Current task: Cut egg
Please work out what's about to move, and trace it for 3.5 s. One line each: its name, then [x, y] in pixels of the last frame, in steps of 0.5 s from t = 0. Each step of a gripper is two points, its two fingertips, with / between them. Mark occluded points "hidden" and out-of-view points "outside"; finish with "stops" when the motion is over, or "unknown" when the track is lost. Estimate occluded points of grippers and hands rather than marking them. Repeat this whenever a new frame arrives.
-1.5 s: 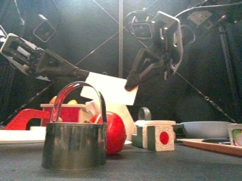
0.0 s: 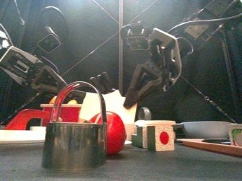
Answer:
white rectangular board: [107, 109] [107, 111] [106, 115] [104, 118] [103, 120] [103, 121] [104, 122] [103, 107]
left gripper: [86, 94]/[84, 99] [85, 96]/[84, 101] [84, 100]/[82, 105] [82, 102]/[81, 107] [81, 104]/[80, 109] [81, 105]/[80, 110] [82, 106]/[81, 111] [83, 90]/[82, 95]
right gripper: [126, 108]/[124, 105] [126, 111]/[123, 107] [125, 115]/[122, 111] [123, 118]/[121, 115] [122, 120]/[120, 116] [123, 122]/[121, 118] [124, 123]/[122, 119] [122, 110]/[120, 107]

